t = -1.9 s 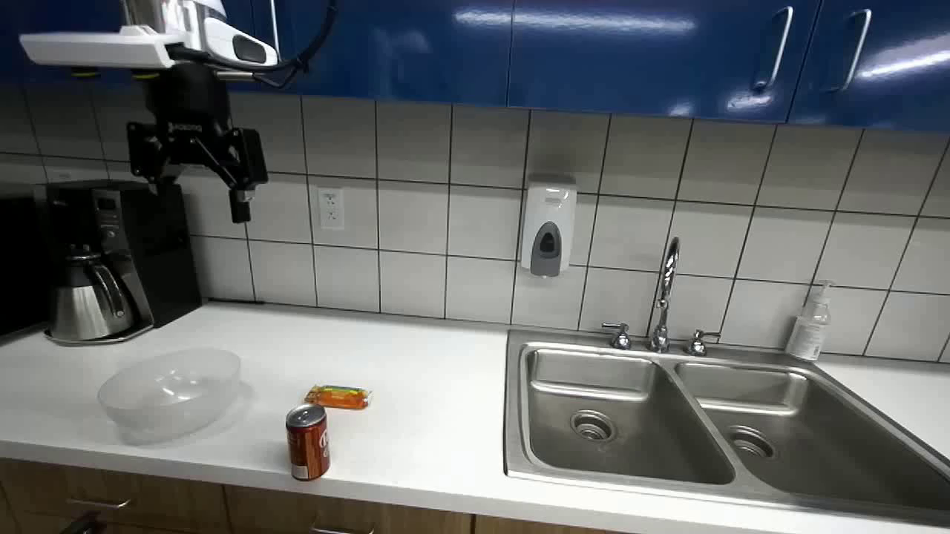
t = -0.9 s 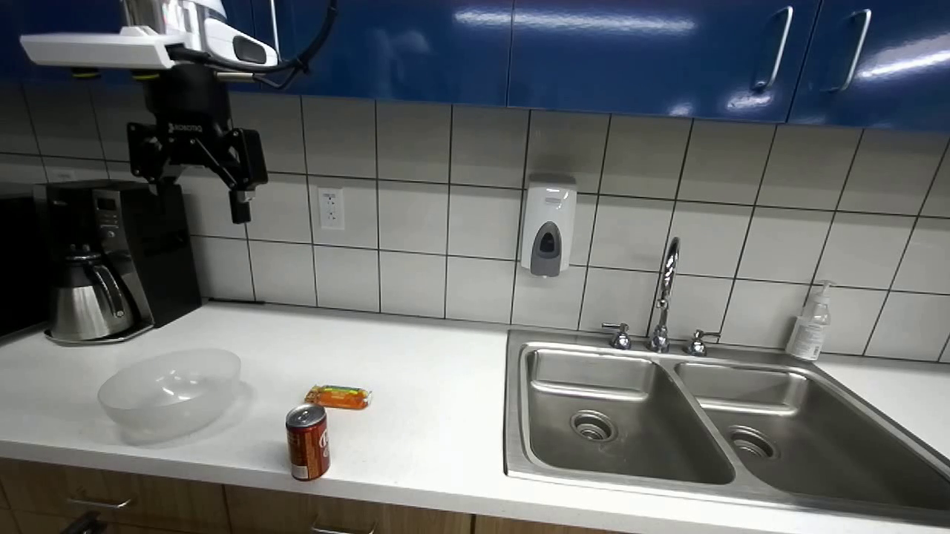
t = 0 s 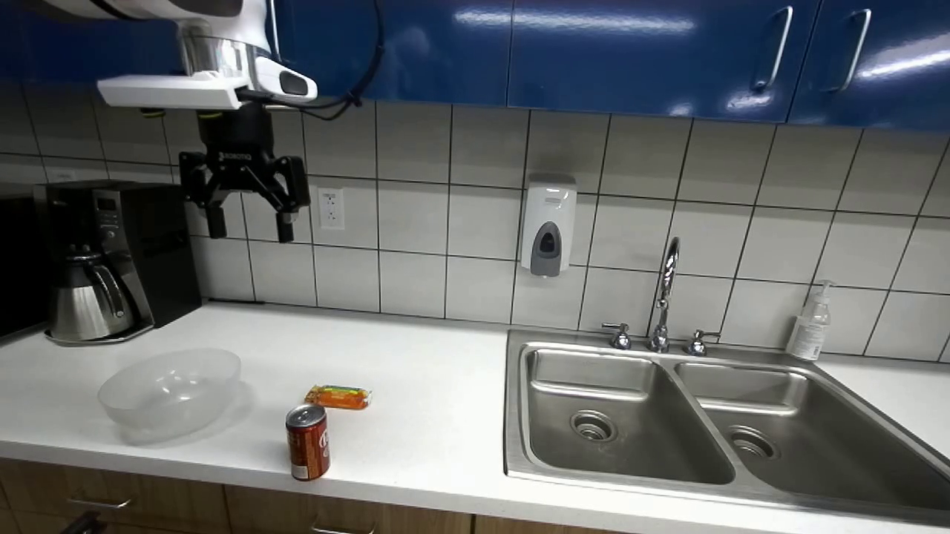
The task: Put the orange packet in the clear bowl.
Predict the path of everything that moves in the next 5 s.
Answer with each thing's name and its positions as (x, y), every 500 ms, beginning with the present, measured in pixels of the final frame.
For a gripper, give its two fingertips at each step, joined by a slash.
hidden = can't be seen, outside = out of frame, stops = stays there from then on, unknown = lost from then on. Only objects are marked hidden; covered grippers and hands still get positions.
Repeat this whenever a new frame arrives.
gripper: (287, 240)/(222, 238) (324, 263)/(258, 265) (348, 267)/(285, 273) (359, 278)/(307, 288) (360, 301)/(320, 314) (368, 318)/(336, 332) (377, 331)/(351, 345) (373, 347)/(350, 362) (360, 361)/(336, 376) (359, 378)/(335, 394) (355, 390)/(330, 408)

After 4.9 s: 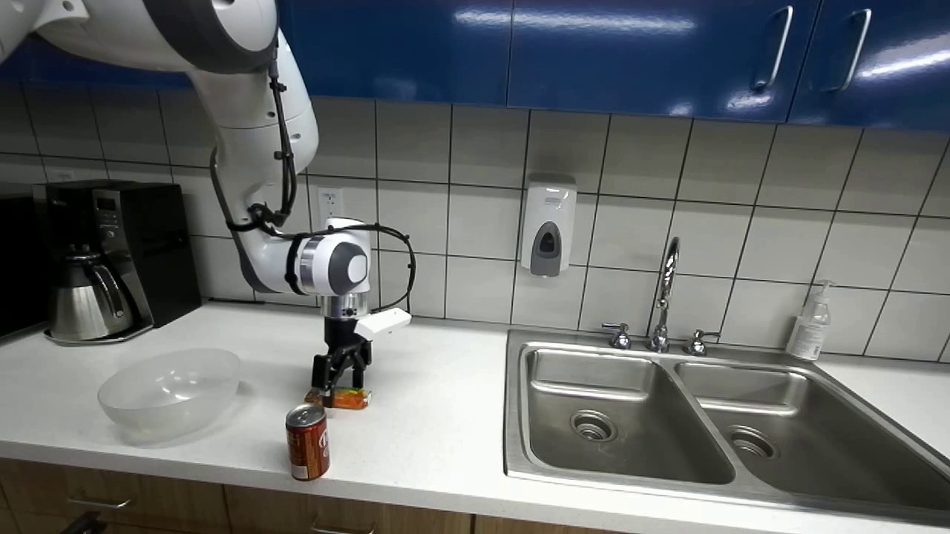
orange snack packet: (338, 398) (338, 398) (338, 398) (337, 399) (335, 398) (327, 377) (316, 347) (297, 323) (253, 325) (206, 349) (159, 374)
gripper: (356, 389)/(331, 407) (356, 389)/(330, 407) (355, 390)/(329, 408) (351, 394)/(330, 410) (347, 398)/(336, 407) (339, 378)/(329, 387) (333, 343)/(322, 352) (312, 321)/(300, 331) (269, 322)/(257, 332) (219, 338)/(205, 349) (179, 370)/(163, 381)

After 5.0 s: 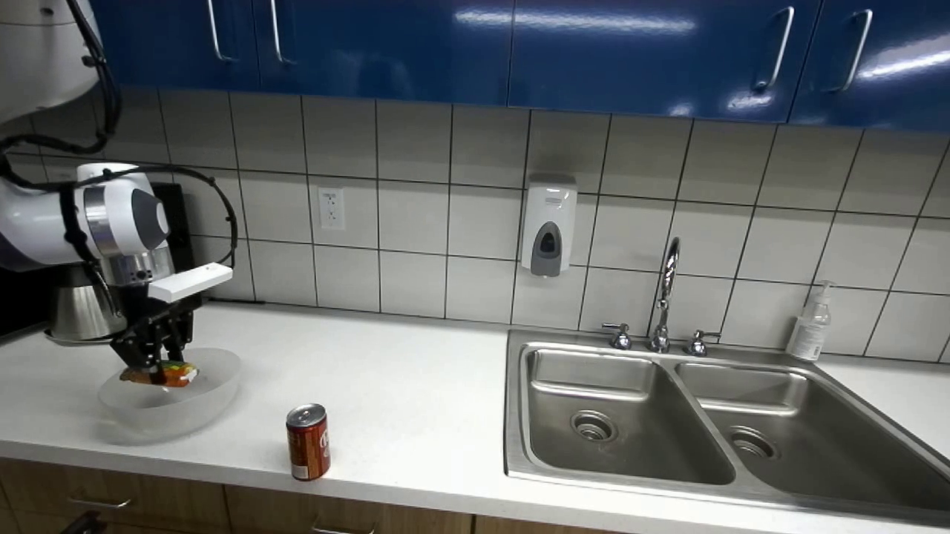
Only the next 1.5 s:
orange snack packet: (159, 374) (166, 411) stops
gripper: (179, 370)/(163, 381) (176, 378)/(149, 396) (185, 359)/(141, 383) (166, 343)/(107, 368)

